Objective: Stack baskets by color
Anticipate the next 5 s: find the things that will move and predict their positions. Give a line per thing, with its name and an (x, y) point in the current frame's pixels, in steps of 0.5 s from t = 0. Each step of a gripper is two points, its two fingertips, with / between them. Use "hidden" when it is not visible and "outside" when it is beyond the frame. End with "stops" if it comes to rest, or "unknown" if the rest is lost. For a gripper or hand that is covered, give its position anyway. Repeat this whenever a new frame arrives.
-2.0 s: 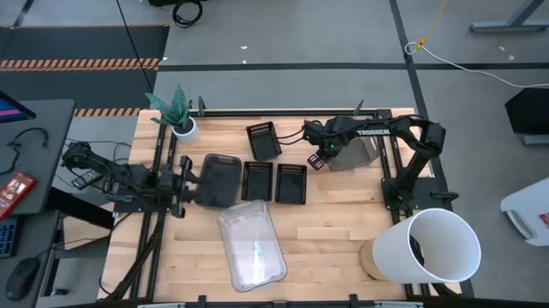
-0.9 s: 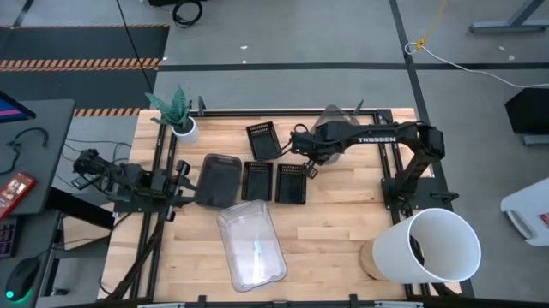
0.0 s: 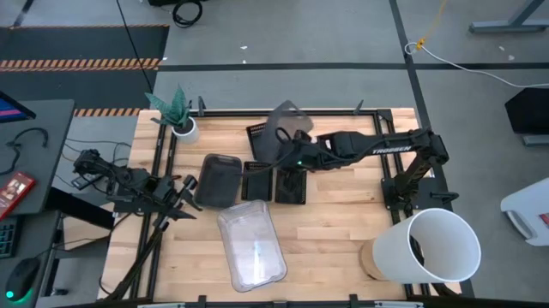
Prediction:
translucent gray container: (285, 133) (250, 149) (225, 166) (218, 174) (215, 174) (222, 166) (232, 159) (243, 154) (254, 149) (256, 151) (257, 152)
translucent gray container: (218, 181) (218, 181) (218, 181) (218, 181) (218, 181) (221, 177) (231, 169) (242, 162) (253, 155) (256, 155) (257, 156)
small black basket: (263, 141) (263, 141) (263, 141) (263, 141) (263, 141) (263, 141) (267, 140) (276, 138) (286, 135) stops
small black basket: (257, 181) (257, 181) (257, 181) (257, 181) (257, 181) (258, 181) (264, 182) (273, 182) (282, 183) stops
small black basket: (291, 184) (291, 184) (291, 184) (291, 184) (291, 184) (291, 184) (295, 185) (304, 186) (314, 187) stops
robot's left gripper: (200, 211)/(196, 218) (195, 218)/(189, 224) (178, 232)/(170, 238) (155, 223)/(148, 229) (154, 196)/(148, 204) (137, 177)/(129, 185) (138, 177)/(131, 184) (140, 179)/(133, 187) (142, 180)/(135, 188) (144, 180)/(137, 187) (157, 180)/(151, 188)
robot's right gripper: (276, 164)/(276, 164) (245, 181)/(245, 181) (230, 200)/(230, 199) (222, 208)/(222, 207) (214, 206)/(214, 205) (218, 192)/(218, 192) (227, 177)/(227, 177) (238, 174)/(238, 174) (251, 174)/(251, 174) (251, 179)/(253, 174) (258, 171)/(261, 163)

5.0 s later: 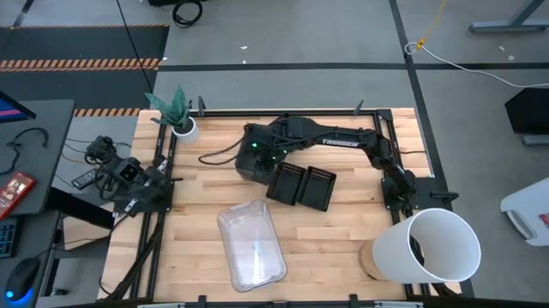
translucent gray container: (257, 152) (258, 152) (250, 154) (242, 155) (236, 157) stops
translucent gray container: (257, 156) (257, 156) (249, 157) (241, 159) (235, 160) stops
small black basket: (286, 183) (286, 183) (286, 183) (286, 183) (286, 183) (286, 183) (286, 183) (286, 180) (286, 166) (287, 152) (288, 140)
robot's left gripper: (157, 180)/(151, 188) (173, 180)/(168, 187) (174, 180)/(169, 188) (174, 181)/(169, 188) (175, 182)/(171, 189) (176, 182)/(171, 189) (177, 184)/(172, 191) stops
robot's right gripper: (258, 171)/(261, 163) (284, 169)/(287, 160) (284, 147)/(287, 139) (260, 150)/(263, 143) (293, 170)/(296, 163) (296, 174)/(299, 166) (295, 174)/(299, 167) (295, 170)/(296, 167) (293, 165)/(293, 164) (294, 137)/(294, 136) (293, 103)/(293, 102)

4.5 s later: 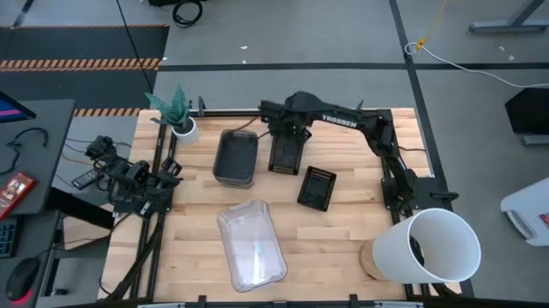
small black basket: (289, 133) (289, 133) (290, 132) (291, 138) (292, 147) (293, 155) (295, 160) stops
small black basket: (287, 152) (288, 140) (290, 127) (291, 133) (292, 143) (293, 153) (295, 159) stops
small black basket: (317, 188) (317, 188) (317, 188) (317, 189) (318, 189) (318, 190) (321, 196) stops
robot's left gripper: (177, 183)/(172, 191) (180, 181)/(176, 189) (194, 185)/(193, 193) (202, 191)/(200, 198) (207, 188)/(206, 195) stops
robot's right gripper: (294, 137)/(294, 136) (293, 103)/(293, 102) (288, 107)/(288, 106) (290, 107)/(290, 107) (288, 118)/(288, 117) (289, 137)/(288, 135) (292, 148)/(290, 143) (291, 146)/(292, 138) (302, 173)/(304, 165) (320, 181)/(324, 173) (323, 187)/(328, 178)

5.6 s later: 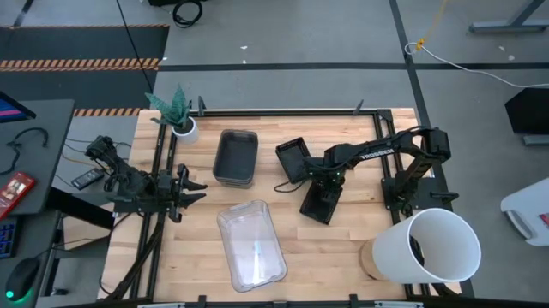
small black basket: (296, 161) (296, 161) (296, 161) (296, 161) (296, 161) (300, 162) (299, 168) (299, 175) stops
small black basket: (296, 160) (296, 160) (296, 160) (296, 160) (296, 160) (300, 161) (299, 167) (299, 174) stops
small black basket: (321, 201) (318, 199) (307, 183) (291, 158) (300, 154) (299, 158) (299, 166) (299, 174) stops
robot's right gripper: (330, 191)/(331, 189) (328, 187)/(328, 187) (316, 167)/(316, 167) (297, 136)/(297, 136) (303, 131)/(303, 131) (297, 139)/(297, 139) (296, 156)/(295, 153) (302, 157)/(301, 148) (305, 147)/(307, 137) (296, 159)/(300, 150) (298, 167)/(301, 158)

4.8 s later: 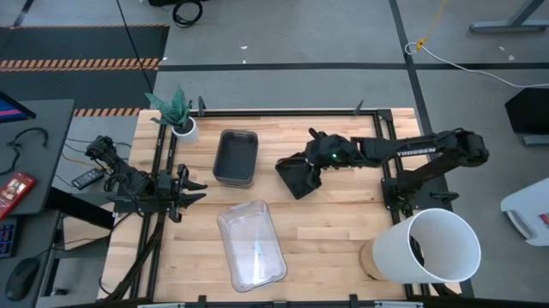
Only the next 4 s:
robot's right gripper: (295, 165)/(298, 156) (304, 171)/(305, 162) (316, 175)/(317, 167) (323, 171)/(324, 163) stops

